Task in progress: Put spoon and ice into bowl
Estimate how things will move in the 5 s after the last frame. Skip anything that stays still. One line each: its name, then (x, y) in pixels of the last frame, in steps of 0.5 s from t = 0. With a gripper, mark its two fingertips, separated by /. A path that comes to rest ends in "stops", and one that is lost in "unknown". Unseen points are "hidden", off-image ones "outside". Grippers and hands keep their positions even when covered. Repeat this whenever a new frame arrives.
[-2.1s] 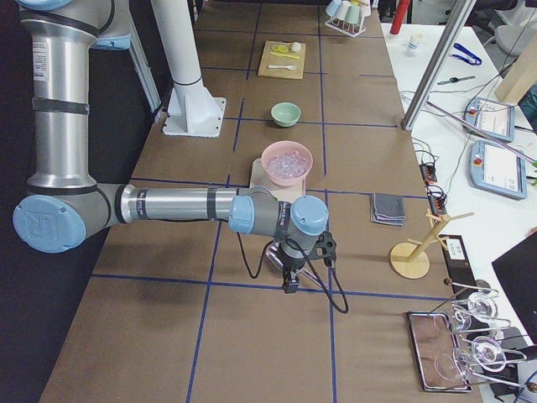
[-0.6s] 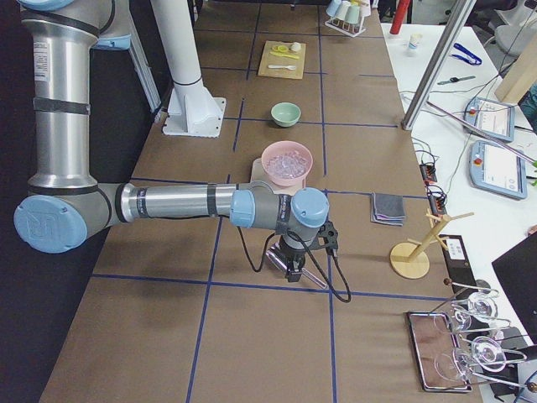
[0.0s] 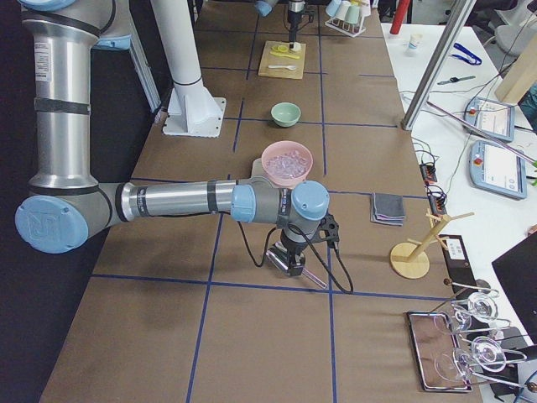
white plastic spoon: (283, 67) (283, 67) (283, 67) (283, 67) (285, 67) (283, 83) (283, 99) hidden hidden hidden hidden
robot's left gripper: (291, 42)/(288, 49) (284, 63)/(281, 71) (282, 67)/(281, 71) (282, 68)/(281, 70) (283, 68)/(283, 69) (279, 82)/(279, 84) (282, 101)/(282, 102) (278, 108)/(278, 110) (280, 107)/(277, 115) stops
robot's right gripper: (286, 241)/(291, 269) (285, 241)/(290, 269) (285, 242)/(290, 270) (284, 242)/(289, 270) (284, 240)/(289, 269) (285, 233)/(291, 261) (288, 203)/(293, 229) (291, 160)/(292, 182) (290, 142)/(289, 159) (289, 143)/(289, 158) (290, 150)/(291, 165)

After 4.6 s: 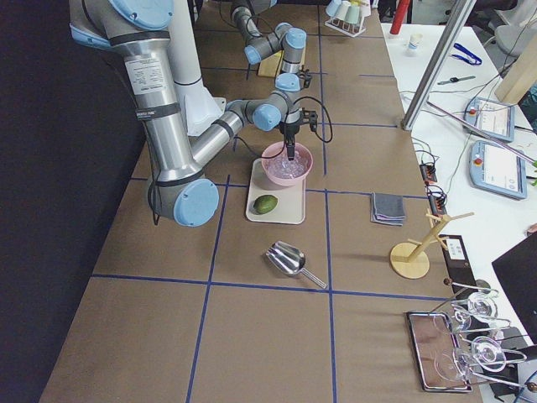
clear ice cube: (285, 167) (285, 167) (285, 167) (286, 164) (289, 149) (288, 128) (285, 114) (286, 118) hidden hidden hidden
robot's left gripper: (280, 104)/(277, 113) (280, 104)/(277, 113) (281, 94)/(278, 101) (282, 90)/(278, 97) (284, 81)/(281, 87) (285, 56)/(281, 62) (282, 47)/(277, 53) (281, 46)/(276, 53) (282, 41)/(277, 48) (289, 22)/(282, 30) outside/(290, 5)
robot's right gripper: (290, 145)/(291, 160) (289, 152)/(290, 167) (287, 159)/(288, 169) (285, 164)/(285, 169) (287, 155)/(287, 160) (290, 118)/(289, 123) (289, 105)/(287, 109) (290, 101)/(287, 112) (301, 115)/(295, 133) (301, 160)/(299, 183) (284, 215)/(287, 241)

